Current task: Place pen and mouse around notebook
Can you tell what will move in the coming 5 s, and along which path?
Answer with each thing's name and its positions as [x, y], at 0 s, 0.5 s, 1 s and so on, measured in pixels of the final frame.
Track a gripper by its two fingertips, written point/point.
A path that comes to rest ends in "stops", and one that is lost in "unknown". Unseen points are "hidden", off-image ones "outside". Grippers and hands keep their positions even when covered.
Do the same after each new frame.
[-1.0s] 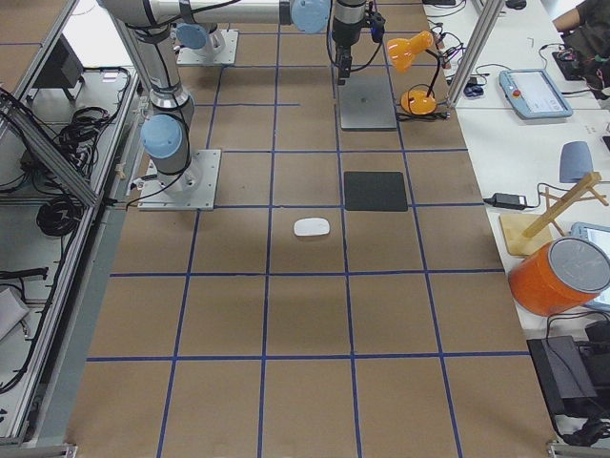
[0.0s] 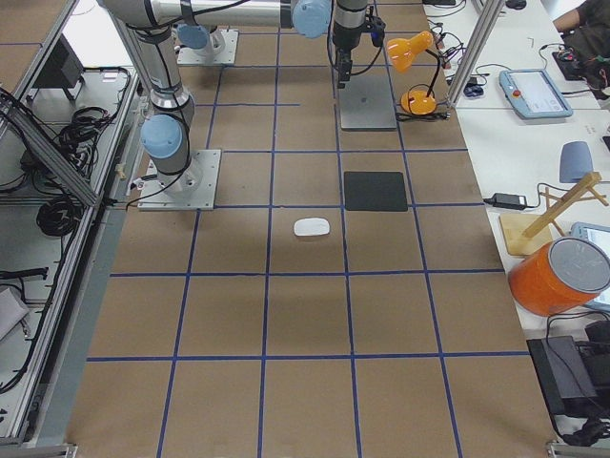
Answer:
white computer mouse: [312, 227] [312, 227] [312, 227] [312, 227] [312, 227] [312, 227] [319, 225] [340, 210] [369, 184] stops
pink pen: hidden hidden [308, 18] [308, 18] [308, 18] [308, 16] [313, 21] [318, 40] [319, 68] [316, 80] [313, 92]
right gripper: [341, 88]/[342, 83] [334, 153]/[335, 147] [327, 214]/[327, 205] [323, 224]/[323, 213] [319, 235]/[319, 220] [317, 238]/[317, 223] [323, 234]/[324, 221] [344, 217]/[345, 205] [373, 191]/[374, 179] [371, 180]/[373, 169] [370, 170]/[372, 159]
left gripper: outside outside outside outside [314, 21]/[314, 16] [314, 19]/[314, 15] [320, 22]/[318, 18] [325, 39]/[322, 36] [325, 64]/[320, 62] [322, 74]/[316, 72] [319, 84]/[312, 82]

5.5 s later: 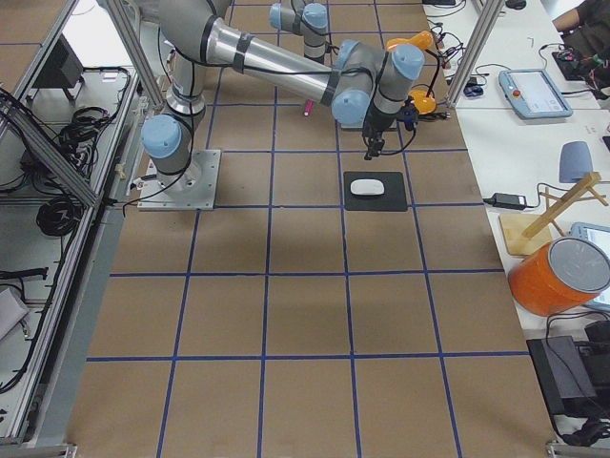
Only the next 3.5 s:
right gripper: [369, 160]/[372, 151] [358, 137]/[360, 129] [347, 113]/[348, 106] [335, 90]/[336, 84] stops

